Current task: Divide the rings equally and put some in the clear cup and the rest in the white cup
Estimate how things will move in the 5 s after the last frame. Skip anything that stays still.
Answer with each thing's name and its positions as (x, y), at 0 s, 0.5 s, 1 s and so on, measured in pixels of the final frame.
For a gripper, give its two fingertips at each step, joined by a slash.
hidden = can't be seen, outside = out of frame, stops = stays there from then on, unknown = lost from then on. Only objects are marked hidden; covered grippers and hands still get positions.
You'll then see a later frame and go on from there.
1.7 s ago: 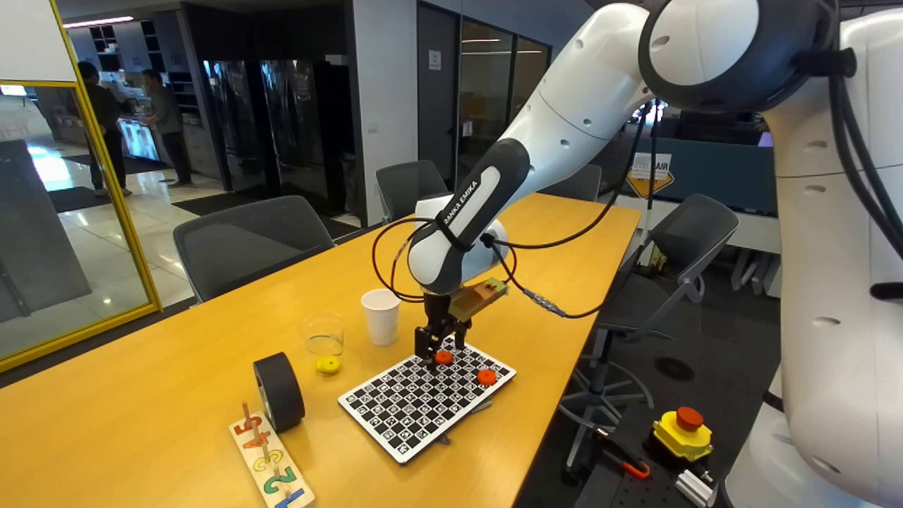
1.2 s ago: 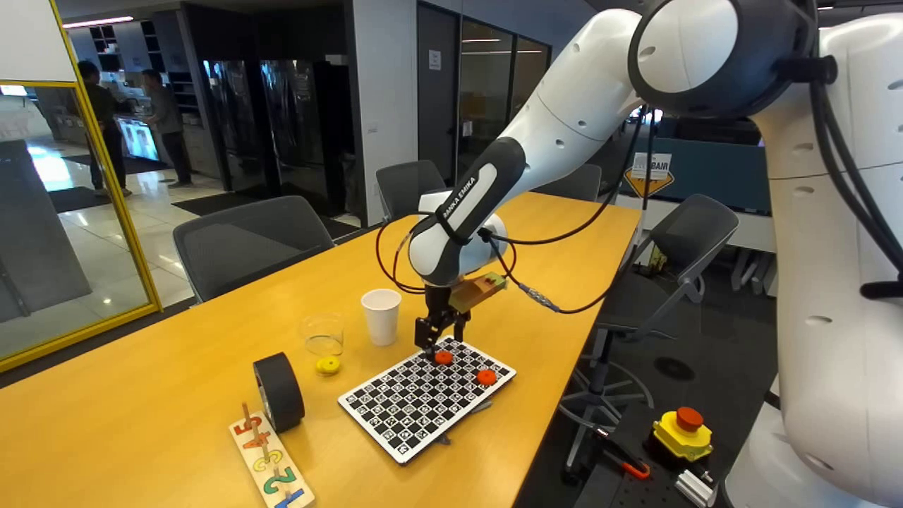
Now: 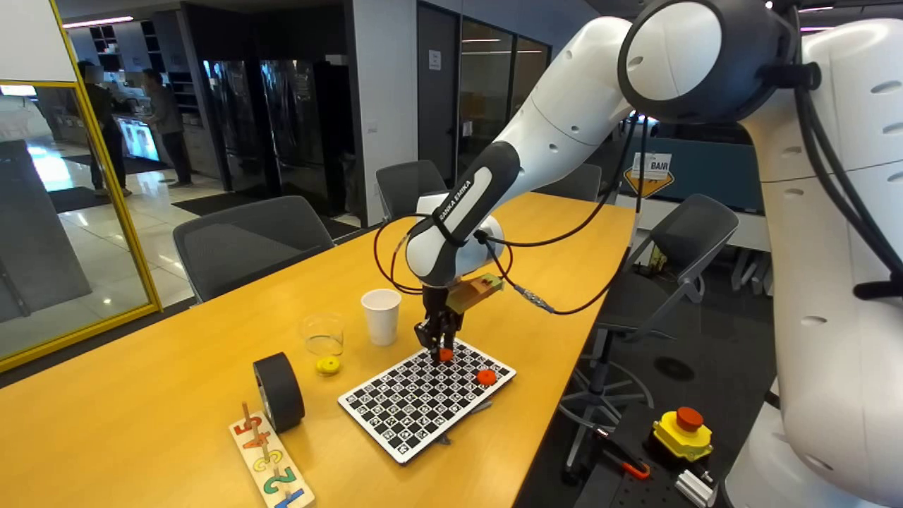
orange ring: (443, 354) (435, 334) (417, 307) (398, 291) hidden hidden hidden hidden hidden hidden hidden
gripper: (448, 351)/(437, 359) (442, 338)/(431, 346) (422, 303)/(410, 310) (401, 286)/(390, 293) (394, 286)/(380, 294) (401, 279)/(375, 295) (428, 282)/(401, 299) (466, 308)/(439, 327) (488, 329)/(461, 348) (492, 335)/(465, 355) (496, 349)/(470, 370)

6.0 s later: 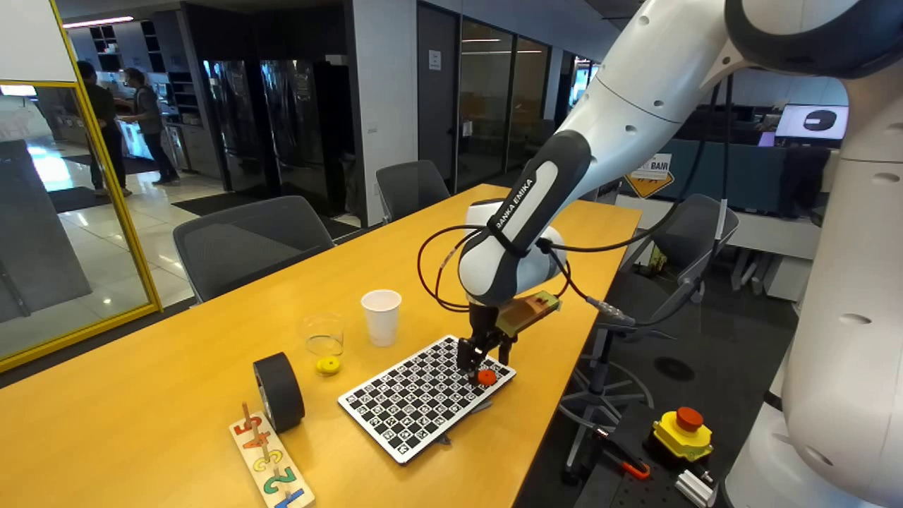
orange ring: (487, 377) (487, 377) (488, 376) (481, 367) (461, 340) (433, 313) (402, 297) (383, 298) (378, 295) hidden hidden
gripper: (502, 364)/(475, 384) (502, 366)/(476, 385) (494, 373)/(482, 382) (493, 372)/(480, 381) (475, 345)/(463, 353) (438, 307)/(425, 314) (408, 294)/(395, 301) (390, 295)/(378, 303) (386, 292)/(374, 300) (400, 281)/(373, 296) (431, 275)/(406, 292)

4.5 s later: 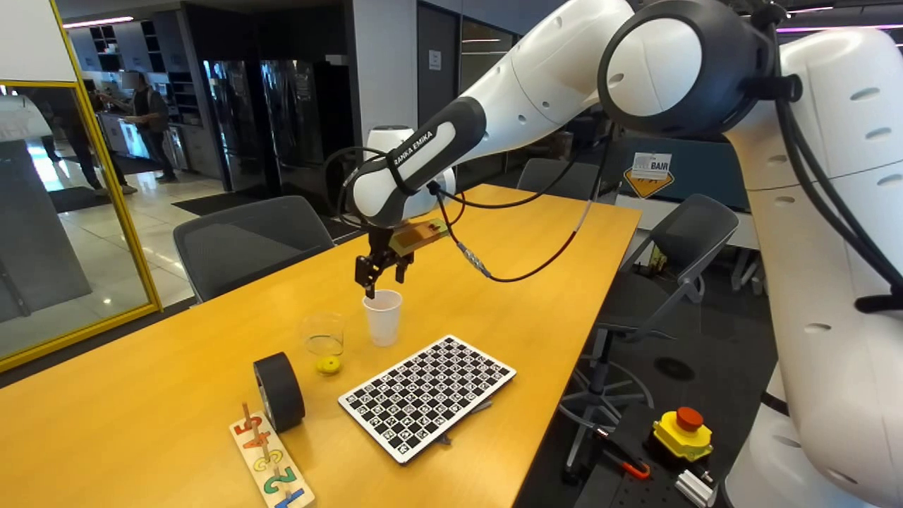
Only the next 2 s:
gripper: (399, 282)/(372, 297) (429, 275)/(403, 292) (479, 282)/(460, 305) (528, 275)/(513, 301) (560, 255)/(537, 279)

